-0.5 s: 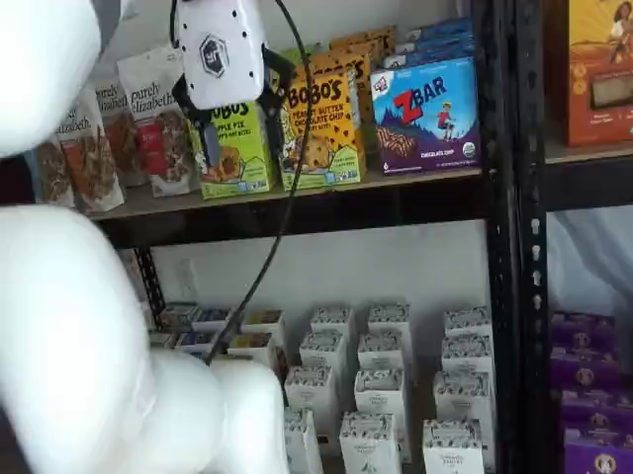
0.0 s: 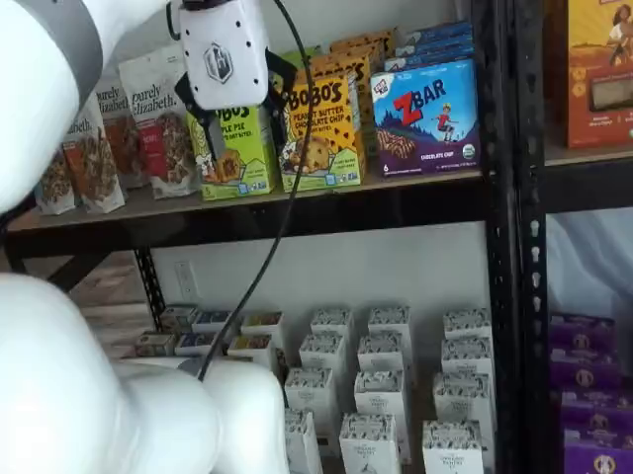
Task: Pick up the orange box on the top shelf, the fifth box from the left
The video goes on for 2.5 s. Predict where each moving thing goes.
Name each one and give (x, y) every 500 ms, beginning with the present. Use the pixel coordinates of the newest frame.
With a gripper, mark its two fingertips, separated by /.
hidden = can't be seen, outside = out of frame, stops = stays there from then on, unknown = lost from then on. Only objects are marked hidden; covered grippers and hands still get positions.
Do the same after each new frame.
gripper: (222, 149)/(280, 145) (222, 151)/(280, 147) (221, 156)/(278, 152) (230, 154)/(284, 147) (249, 133)/(299, 125) (265, 114)/(313, 105)

